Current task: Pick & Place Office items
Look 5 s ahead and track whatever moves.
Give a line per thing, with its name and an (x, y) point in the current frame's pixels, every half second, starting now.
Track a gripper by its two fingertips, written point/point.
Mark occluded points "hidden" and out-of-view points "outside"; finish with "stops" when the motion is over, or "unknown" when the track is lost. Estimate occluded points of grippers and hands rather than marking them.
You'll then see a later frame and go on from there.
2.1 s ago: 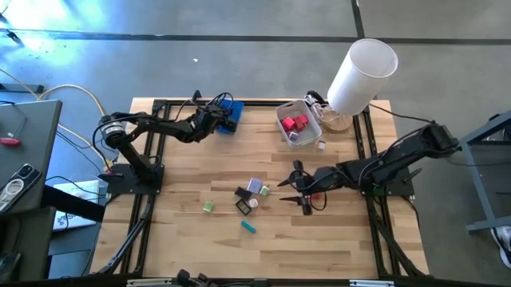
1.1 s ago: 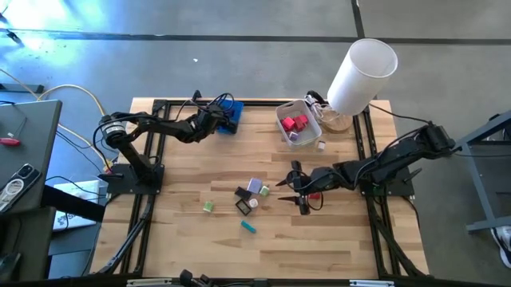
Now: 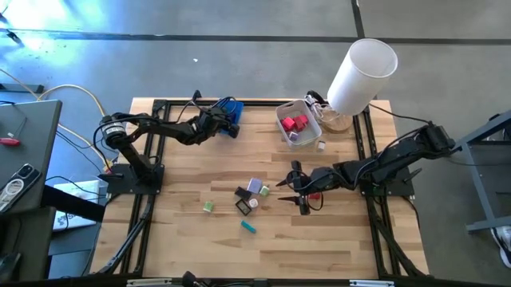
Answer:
robot's left gripper: (228, 115)/(231, 116) (227, 114)/(233, 118) (231, 115)/(238, 120) (235, 134)/(240, 142) (223, 170)/(225, 180) (214, 187)/(214, 197) (209, 196)/(213, 203) (204, 203)/(210, 208) (202, 202)/(209, 206) (202, 205)/(209, 209) (205, 202)/(212, 206)

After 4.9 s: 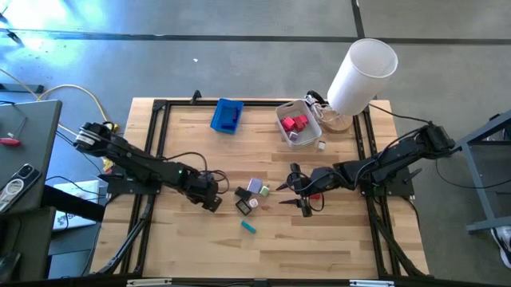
light green cube: hidden (204, 206) hidden hidden hidden hidden (244, 177) (251, 171) (255, 173) (257, 168) (258, 168)
robot's left gripper: (205, 201)/(212, 205) (202, 205)/(209, 209) (201, 207)/(207, 212) (199, 205)/(205, 211) (199, 203)/(203, 210) (210, 188)/(213, 194) (245, 172)/(247, 179) (253, 166)/(254, 173) (257, 167)/(258, 174) (259, 163)/(260, 169) (259, 164)/(261, 170)
robot's right gripper: (279, 203)/(277, 191) (280, 203)/(277, 191) (280, 203)/(277, 191) (280, 203)/(277, 191) (284, 213)/(280, 203) (280, 208)/(277, 197) (271, 182)/(273, 174) (264, 180)/(266, 172) (262, 174)/(266, 163) (256, 175)/(261, 164) (252, 174)/(257, 164)

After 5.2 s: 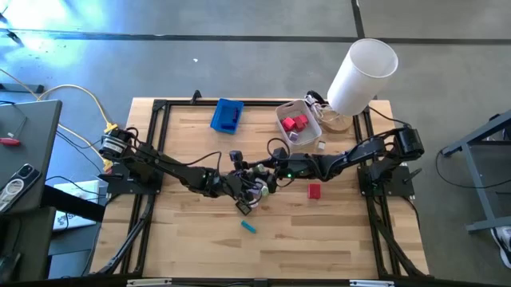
light green cube: (259, 168) (258, 168) (262, 168) (266, 165) (282, 148) (292, 139) (295, 136) hidden hidden hidden hidden
robot's left gripper: (259, 164)/(261, 170) (259, 162)/(261, 171) (260, 166)/(262, 177) (262, 172)/(264, 185) (262, 177)/(263, 190) (264, 182)/(264, 194) stops
robot's right gripper: (253, 173)/(257, 165) (254, 171)/(256, 166) (257, 171)/(259, 166) (262, 168)/(264, 163) (278, 152)/(282, 147) (296, 131)/(301, 127) (301, 123)/(306, 119) (297, 124)/(302, 121) (297, 125)/(303, 122) (294, 129)/(299, 126) (291, 131)/(300, 124)

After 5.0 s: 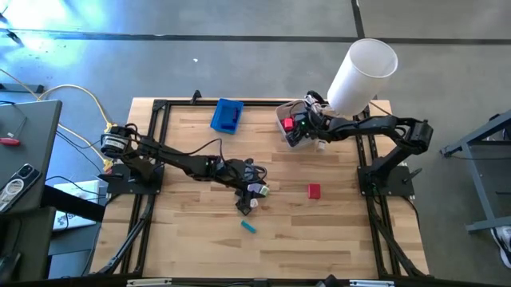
robot's right gripper: (291, 131)/(300, 124) (288, 126)/(297, 119) (284, 133)/(291, 124) (282, 158)/(286, 146) (297, 177)/(301, 166) (297, 182)/(302, 172) (295, 181)/(300, 172) (294, 180)/(299, 170) (292, 181)/(299, 167) (294, 192)/(302, 180) (306, 201)/(320, 195)

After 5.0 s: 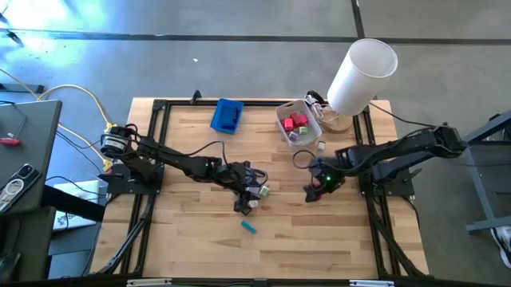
robot's right gripper: (306, 201)/(320, 195) (311, 195)/(328, 190) (310, 187)/(325, 180) (310, 191)/(327, 185) (308, 190)/(324, 185) (308, 191)/(324, 185) (307, 189)/(324, 183) (308, 192)/(324, 186) (311, 194)/(324, 188) (312, 192)/(320, 187) (308, 191)/(315, 185)

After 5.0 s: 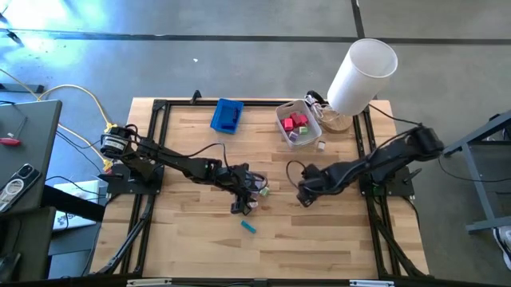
red block: hidden (294, 177) (292, 177) (291, 178) (281, 187) (274, 197) stops
robot's left gripper: (258, 189)/(256, 201) (268, 185)/(267, 195) (276, 176)/(273, 184) (279, 180)/(273, 184) (279, 185)/(271, 188) (275, 192)/(265, 196) (276, 193)/(266, 198) (275, 200)/(263, 205) stops
robot's right gripper: (308, 191)/(315, 185) (290, 179)/(296, 171) (292, 178)/(299, 168) (293, 178)/(301, 168) (271, 198)/(274, 184) (269, 204)/(271, 190) (268, 208)/(269, 193) (266, 207)/(266, 193) stops

